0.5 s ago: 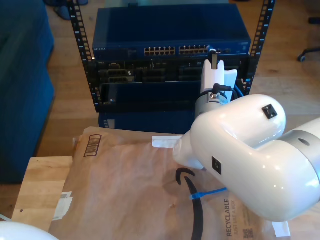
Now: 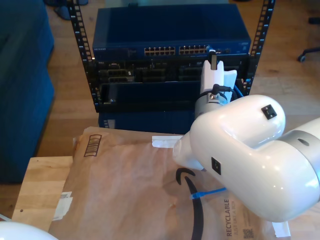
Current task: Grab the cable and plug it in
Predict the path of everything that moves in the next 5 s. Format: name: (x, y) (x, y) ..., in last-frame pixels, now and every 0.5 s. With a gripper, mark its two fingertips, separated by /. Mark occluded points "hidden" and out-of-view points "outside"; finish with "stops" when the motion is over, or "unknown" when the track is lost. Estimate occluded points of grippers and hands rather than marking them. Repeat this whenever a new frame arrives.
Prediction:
blue Ethernet cable: (258, 134) (258, 133) (257, 133) (257, 133) (257, 133) (256, 133) (256, 134) (258, 139) stops
robot's right gripper: (211, 55)/(211, 57) (211, 55)/(210, 57) (210, 54)/(210, 56) (210, 53)/(210, 56) (209, 54)/(208, 56) (207, 52)/(207, 54) (206, 53)/(205, 62) (216, 59)/(219, 84) outside outside outside

